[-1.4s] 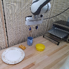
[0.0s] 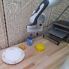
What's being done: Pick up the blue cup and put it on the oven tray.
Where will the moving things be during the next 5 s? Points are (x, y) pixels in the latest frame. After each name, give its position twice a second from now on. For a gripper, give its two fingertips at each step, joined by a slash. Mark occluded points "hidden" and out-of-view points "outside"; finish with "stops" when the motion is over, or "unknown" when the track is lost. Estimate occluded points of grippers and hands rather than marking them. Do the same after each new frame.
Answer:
blue cup: (30, 41) (30, 41) (30, 41) (30, 41) (31, 38) (33, 35) (38, 31) (43, 27) (47, 24) (50, 25) (53, 27)
gripper: (38, 35)/(32, 36) (36, 38)/(31, 38) (36, 41)/(30, 41) (35, 41)/(31, 41) (34, 40)/(33, 40) (36, 33)/(35, 33) (41, 28)/(40, 28) (46, 26)/(46, 26) (51, 24)/(50, 24) (54, 24)/(53, 24) (59, 25)/(59, 25)

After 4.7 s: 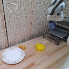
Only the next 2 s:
blue cup: (52, 25) (54, 28) (57, 30) (57, 31) (57, 31)
gripper: (56, 24)/(55, 24) (60, 26)/(60, 26) (61, 29)/(61, 29) (61, 30)/(60, 30) (63, 30)/(59, 30)

